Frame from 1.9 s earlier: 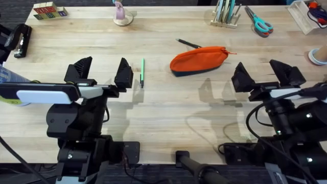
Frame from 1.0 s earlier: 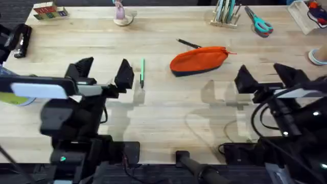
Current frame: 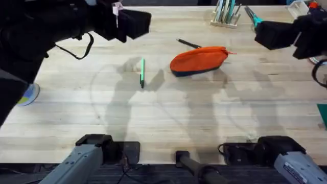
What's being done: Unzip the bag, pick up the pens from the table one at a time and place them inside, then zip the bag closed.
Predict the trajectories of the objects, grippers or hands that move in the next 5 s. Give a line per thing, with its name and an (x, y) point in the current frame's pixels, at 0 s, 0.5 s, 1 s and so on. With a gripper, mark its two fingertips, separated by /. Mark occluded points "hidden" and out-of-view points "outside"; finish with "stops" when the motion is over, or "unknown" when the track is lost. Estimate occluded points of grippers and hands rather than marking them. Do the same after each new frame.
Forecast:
robot's left gripper: outside/(147, 13) (144, 1)/(163, 32) (146, 6)/(163, 37) (147, 6)/(163, 39) (158, 24)/(167, 50) (173, 44)/(177, 66) (175, 54)/(179, 74) (181, 54)/(183, 74) (183, 61)/(183, 64) stops
robot's right gripper: (262, 23)/(300, 17) (244, 34)/(275, 18) (244, 38)/(276, 14) (246, 46)/(277, 20) (245, 50)/(276, 24) (245, 50)/(276, 24) (245, 50)/(276, 24) (245, 50)/(276, 24) (245, 50)/(276, 24) (245, 50)/(276, 24) (242, 56)/(264, 24)

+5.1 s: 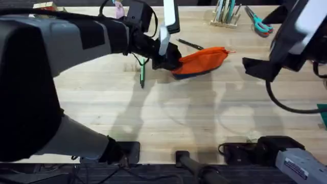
robot's right gripper: (244, 57)/(262, 24) (246, 66)/(253, 32) (242, 74)/(246, 43) (249, 62)/(259, 33) (262, 49)/(283, 27) (248, 53)/(261, 34) (243, 53)/(255, 34) (241, 56)/(251, 38) (240, 58)/(249, 41) (239, 61)/(246, 47) (241, 57)/(245, 45)

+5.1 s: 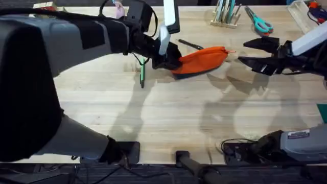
robot's right gripper: (242, 56)/(246, 44) (237, 55)/(243, 38) (224, 62)/(230, 42) (220, 64)/(225, 43) (222, 58)/(224, 47) (223, 51)/(223, 51) (225, 48)/(225, 48) (226, 43)/(226, 43) (220, 45)/(220, 45) (201, 49)/(201, 49) (185, 52)/(185, 52)

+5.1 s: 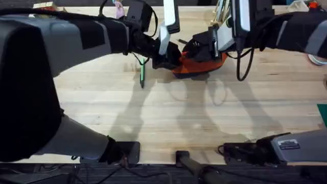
robot's left gripper: (183, 62)/(183, 62) (183, 62)/(183, 62) (183, 62)/(183, 62) (183, 62)/(183, 62) (183, 51)/(185, 72) (182, 51)/(185, 72) (173, 46)/(177, 72) (157, 38)/(175, 60) (150, 36)/(172, 54) stops
robot's right gripper: (183, 53)/(183, 53) (180, 58)/(179, 49) (179, 66)/(176, 39) (186, 60)/(185, 33) (194, 51)/(196, 19) (195, 50)/(197, 20) (195, 50)/(197, 20) (195, 50)/(197, 20) (195, 50)/(197, 20) (195, 42)/(196, 29) (201, 31)/(201, 31)

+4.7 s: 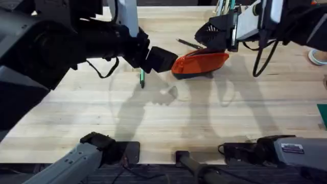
robot's right gripper: (196, 37)/(196, 37) (213, 25)/(213, 25) (219, 9)/(219, 9) (213, 19)/(213, 19) (213, 33)/(213, 33) (214, 40)/(214, 39) (210, 49)/(210, 49) (208, 55)/(208, 55) (210, 64)/(205, 45) stops

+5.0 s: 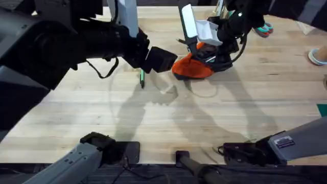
black pen: (190, 44) (190, 44) (190, 44) (190, 44) (190, 44) (190, 44) (190, 44) (190, 45) (186, 45) (183, 31) (184, 26)
robot's right gripper: (210, 66)/(205, 44) (206, 65)/(207, 43) (202, 40)/(217, 20) (181, 28)/(199, 12) (175, 25)/(193, 13) (174, 31)/(193, 21) (175, 45)/(191, 35) (176, 48)/(191, 39) (184, 42)/(184, 42) (180, 24)/(180, 24) (181, 16)/(181, 16)

